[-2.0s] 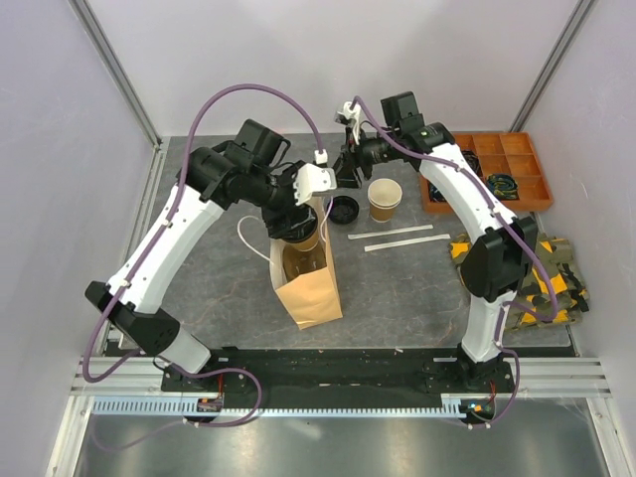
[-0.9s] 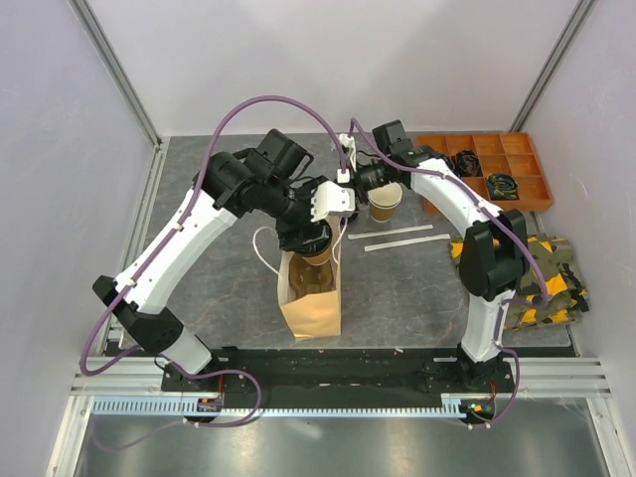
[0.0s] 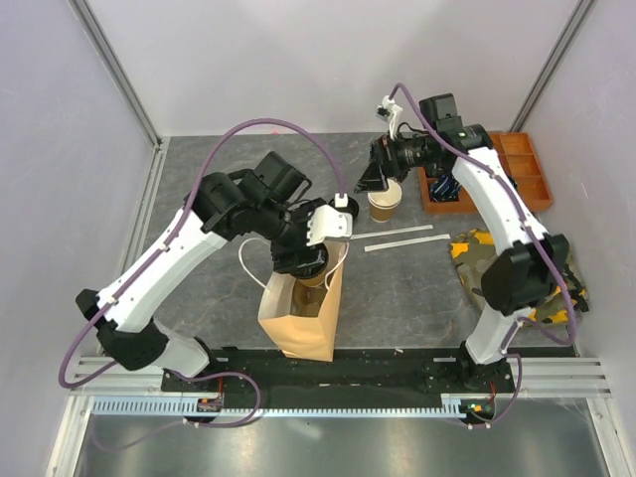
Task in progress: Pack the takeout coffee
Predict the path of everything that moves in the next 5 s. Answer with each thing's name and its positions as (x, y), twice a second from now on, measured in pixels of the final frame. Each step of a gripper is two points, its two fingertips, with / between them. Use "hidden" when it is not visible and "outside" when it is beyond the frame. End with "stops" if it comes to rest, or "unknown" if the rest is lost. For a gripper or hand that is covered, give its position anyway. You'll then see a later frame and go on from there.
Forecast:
brown paper bag: (303, 302) (302, 300) (304, 299) (305, 299) (307, 298) (314, 276) (315, 274) (312, 270) (306, 274) (303, 279) (301, 284)
robot's left gripper: (312, 240)/(310, 271) (298, 248)/(301, 279) (297, 247)/(302, 278) (298, 246)/(303, 277) (298, 246)/(303, 276) (293, 246)/(300, 277) (292, 244)/(299, 275) (302, 252)/(305, 283) (305, 252)/(305, 282) (313, 260)/(309, 290) (316, 275)/(307, 303)
robot's right gripper: (355, 189)/(368, 178) (352, 256)/(373, 243) (337, 250)/(358, 243) (330, 248)/(349, 240) (324, 248)/(339, 242) (342, 238)/(342, 238) (334, 238)/(334, 238) (324, 226)/(324, 226) (323, 230)/(323, 230) (320, 235)/(320, 235) (315, 235)/(315, 235)

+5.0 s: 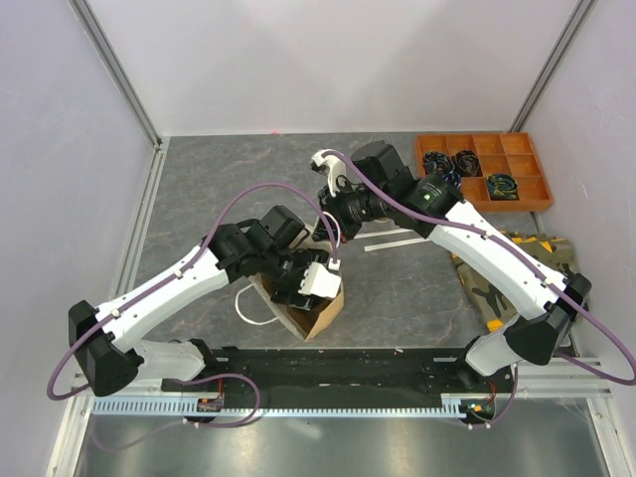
brown paper bag: (301, 284) (309, 282) (307, 280) (305, 279) (305, 279) (305, 280) (303, 283) (301, 281) (303, 283) (309, 279) (313, 278)
robot's left gripper: (316, 275)/(306, 303) (318, 280)/(307, 307) (321, 282)/(308, 308) (325, 288)/(311, 313) (325, 288)/(311, 312) (325, 281)/(308, 314) (324, 278)/(307, 312) (323, 282)/(305, 316) (327, 279)/(308, 313) (333, 266)/(315, 302) (338, 249)/(324, 288)
robot's right gripper: (315, 235)/(315, 235) (316, 237)/(316, 237) (317, 238)/(317, 238) (319, 234)/(319, 234) (319, 235)/(319, 235) (319, 236)/(319, 236) (319, 235)/(319, 235) (320, 233)/(320, 233) (323, 232)/(323, 232) stops

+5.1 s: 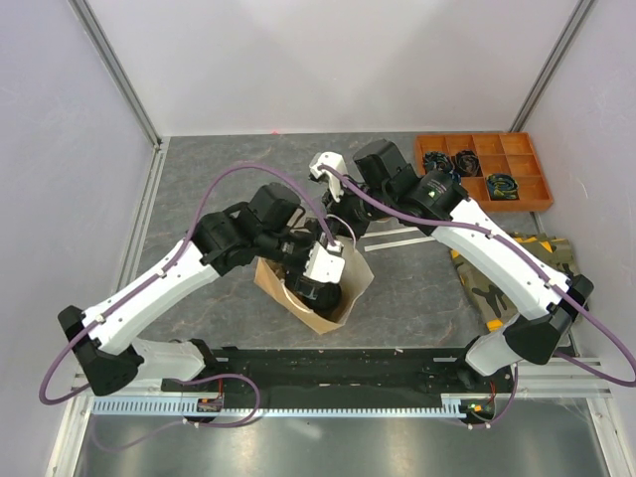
robot's left gripper: (337, 243)/(325, 283) (331, 220)/(328, 262) (320, 199)/(326, 239) (296, 176)/(310, 208) (278, 178)/(294, 204) (280, 188)/(294, 213) (280, 188)/(295, 212) (283, 185)/(298, 209) (267, 140)/(290, 167) (235, 122)/(263, 138) (229, 127)/(259, 139)
robot's right gripper: (327, 229)/(327, 229) (325, 223)/(325, 223) (324, 224)/(324, 224) (319, 222)/(319, 222) (315, 223)/(316, 222) (313, 224)/(317, 218) (317, 218)/(326, 205) (328, 213)/(340, 195) (394, 183)/(410, 160) (424, 231)/(424, 221) (414, 244)/(413, 237)

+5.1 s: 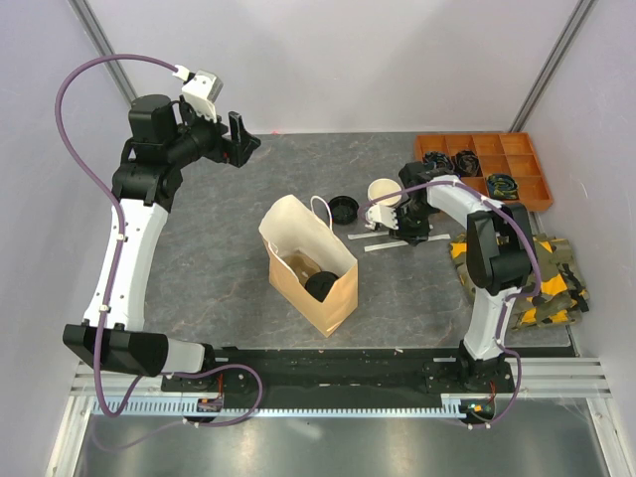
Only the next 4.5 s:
white wrapped straw: (406, 242) (408, 234) (411, 206) (386, 98) (301, 156) (301, 161) (310, 139) (306, 174) (302, 209) (299, 241)
robot's left gripper: (229, 128)/(259, 140) (229, 129)/(259, 141) (229, 130)/(259, 141) (231, 130)/(262, 141) (222, 139)/(255, 151) (215, 152)/(249, 165) (217, 154)/(251, 166) (217, 163)/(250, 175) (210, 159)/(242, 163) (188, 181)/(215, 173)
robot's right gripper: (413, 245)/(412, 238) (412, 246)/(412, 246) (415, 216)/(415, 216) (396, 76)/(396, 76) (299, 180)/(299, 180) (314, 163)/(314, 163) (311, 159)/(311, 159) (297, 239)/(302, 225) (301, 163)/(328, 126) (415, 144)/(449, 138)

